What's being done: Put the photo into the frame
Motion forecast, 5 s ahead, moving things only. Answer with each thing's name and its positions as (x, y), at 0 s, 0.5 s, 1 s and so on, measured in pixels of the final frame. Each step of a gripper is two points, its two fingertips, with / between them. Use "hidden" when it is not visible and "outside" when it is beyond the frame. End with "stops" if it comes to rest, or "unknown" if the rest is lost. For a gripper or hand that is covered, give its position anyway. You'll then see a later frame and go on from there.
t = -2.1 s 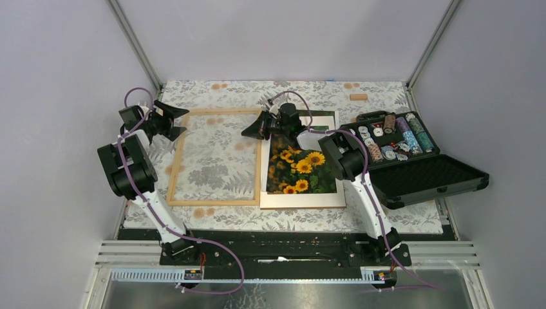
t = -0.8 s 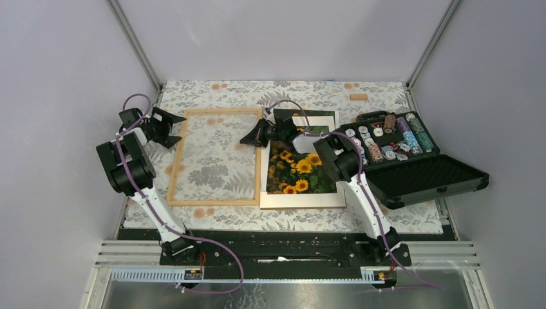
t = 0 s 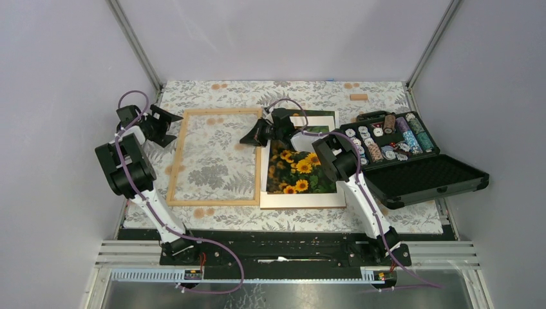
robot's right gripper: (241, 142)/(241, 142) (239, 142)/(239, 142) (241, 146)/(241, 146) (241, 146)/(241, 146) (242, 146)/(242, 146) (243, 146)/(243, 146) (243, 147)/(244, 147) (242, 143)/(248, 146) (242, 145)/(249, 147) (240, 149)/(249, 150) (236, 152)/(250, 150)

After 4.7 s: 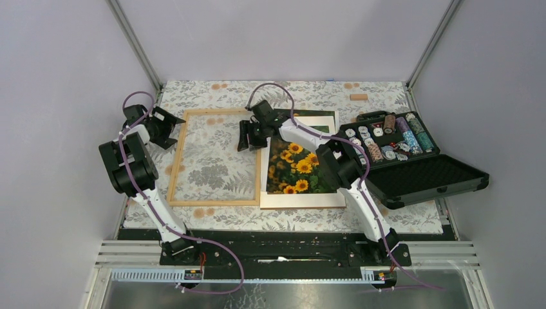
robot's right gripper: (239, 150)/(250, 150) (235, 150)/(252, 147) (237, 149)/(256, 145) (240, 148)/(258, 145) (243, 149)/(260, 146) (245, 149)/(260, 148) (244, 146)/(259, 144) (244, 146)/(257, 145) (237, 148)/(249, 147) (242, 150)/(257, 148) (250, 141)/(266, 142)

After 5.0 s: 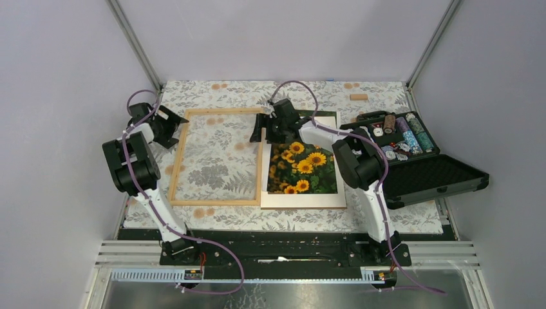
robot's left gripper: (179, 139)/(187, 121) (179, 139)/(188, 121) (179, 139)/(188, 121) (179, 139)/(188, 121) (179, 139)/(189, 121) (180, 139)/(189, 121) (182, 138)/(191, 121) (175, 131)/(187, 113) (214, 119)/(231, 106) (245, 117)/(262, 107) (236, 116)/(255, 107)
robot's right gripper: (252, 140)/(267, 141) (261, 110)/(270, 113) (258, 113)/(264, 114) (257, 115)/(261, 116) (255, 115)/(260, 116) (250, 118)/(255, 118) (242, 123)/(251, 125) (250, 123)/(264, 125) (254, 153)/(266, 156) (247, 147)/(258, 150) (250, 139)/(263, 144)

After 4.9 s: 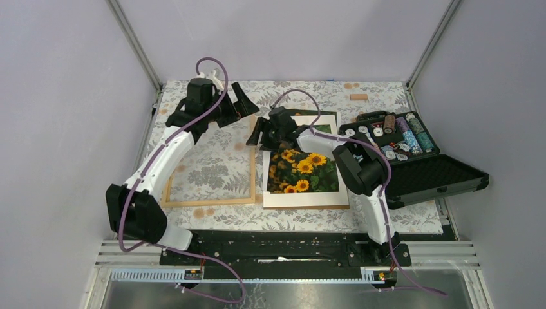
robot's left gripper: (239, 117)/(257, 108) (201, 117)/(219, 104) (169, 133)/(184, 117) (223, 135)/(236, 129) (248, 173)/(260, 173) (214, 179)/(237, 173) (159, 174)/(175, 155) (159, 182)/(172, 162) (169, 164)/(187, 147) (211, 214)/(219, 199) (220, 212)/(223, 199)
robot's right gripper: (248, 143)/(261, 147) (249, 115)/(261, 120) (249, 126)/(258, 129) (263, 139)/(275, 144) (287, 141)/(300, 147) (269, 158)/(281, 162) (249, 171)/(260, 175) (247, 172)/(256, 176) (251, 176)/(260, 179) (256, 174)/(265, 177) (256, 176)/(265, 178)

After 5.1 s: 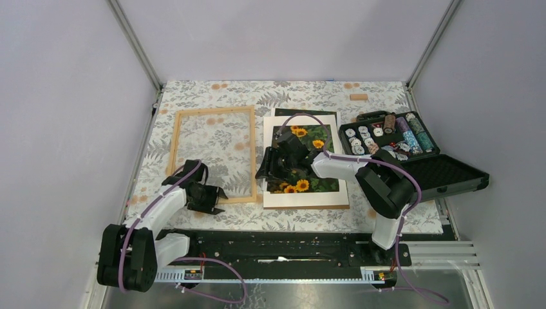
wooden picture frame: (213, 154) (213, 153) (215, 153) (222, 154) (221, 150) (220, 147) (218, 144) (220, 146) (220, 146) (220, 143) (217, 141)
robot's left gripper: (222, 210)/(225, 199) (223, 206)/(225, 196) (220, 200)/(220, 199) (219, 201)/(219, 201) (216, 193)/(216, 192) (216, 192)/(216, 192) (214, 192)/(214, 191) (214, 194)/(214, 193) (213, 197)/(214, 191) (206, 199)/(217, 178) (202, 146)/(221, 133)
robot's right gripper: (256, 176)/(265, 179) (256, 177)/(265, 179) (253, 175)/(264, 178) (254, 157)/(268, 165) (246, 152)/(259, 161) (247, 126)/(252, 136) (248, 117)/(250, 125) (252, 117)/(254, 123) (254, 117)/(255, 120) (253, 109)/(254, 116) (252, 104)/(252, 112)

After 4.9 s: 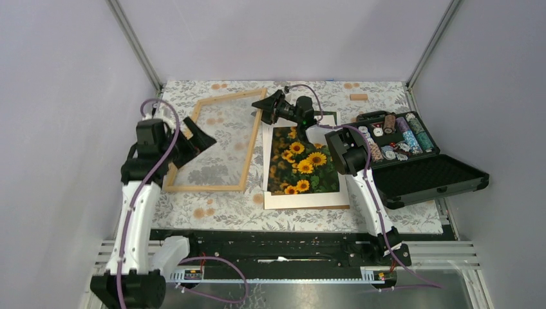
robot's left gripper: (197, 154)/(215, 140) (224, 126)/(241, 118) (230, 117)/(245, 113) (232, 114)/(250, 107) (235, 76)/(251, 71) (247, 81)/(256, 80) (248, 87)/(256, 87) (248, 90)/(252, 91) stops

